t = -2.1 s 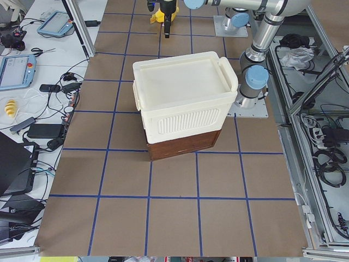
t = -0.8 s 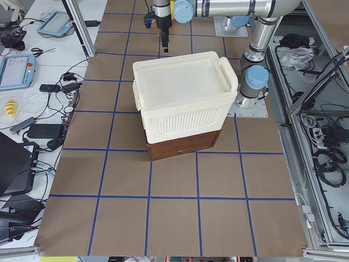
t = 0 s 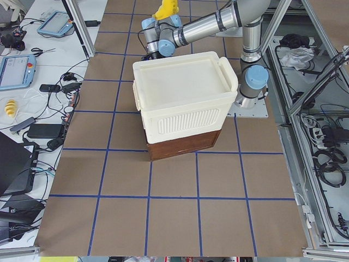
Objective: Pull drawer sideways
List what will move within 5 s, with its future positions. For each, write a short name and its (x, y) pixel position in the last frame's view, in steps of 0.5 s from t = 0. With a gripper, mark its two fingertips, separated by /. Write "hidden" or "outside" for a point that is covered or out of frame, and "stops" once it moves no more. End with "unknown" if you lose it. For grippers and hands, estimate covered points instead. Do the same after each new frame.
black two-finger gripper: (160, 83)/(158, 76) (164, 88)/(162, 81) (168, 93)/(166, 86) (169, 94)/(167, 89) (169, 94)/(168, 90) (170, 94)/(169, 92) (169, 94)/(169, 92) (169, 93)/(168, 91) (169, 92)/(168, 90) (170, 90)/(169, 88) (170, 89)/(170, 87)

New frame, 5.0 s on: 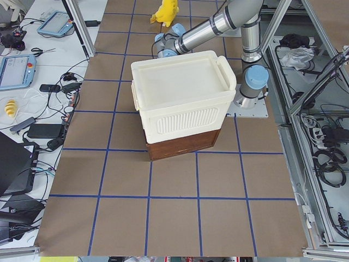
black two-finger gripper: (170, 89)/(170, 87) (171, 88)/(170, 86) (171, 87)/(171, 85) (171, 87)/(171, 85) (172, 85)/(171, 83) (173, 84)/(172, 82) (173, 83)/(172, 81) (173, 82)/(173, 79) stops

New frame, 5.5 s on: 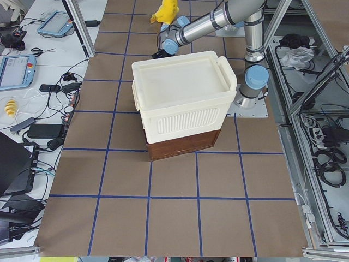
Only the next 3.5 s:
black two-finger gripper: (173, 79)/(173, 76) (173, 78)/(173, 76) (173, 78)/(172, 74) (173, 78)/(171, 72) (173, 69)/(172, 63) (172, 56)/(174, 50) (171, 45)/(174, 40) (169, 41)/(169, 39)

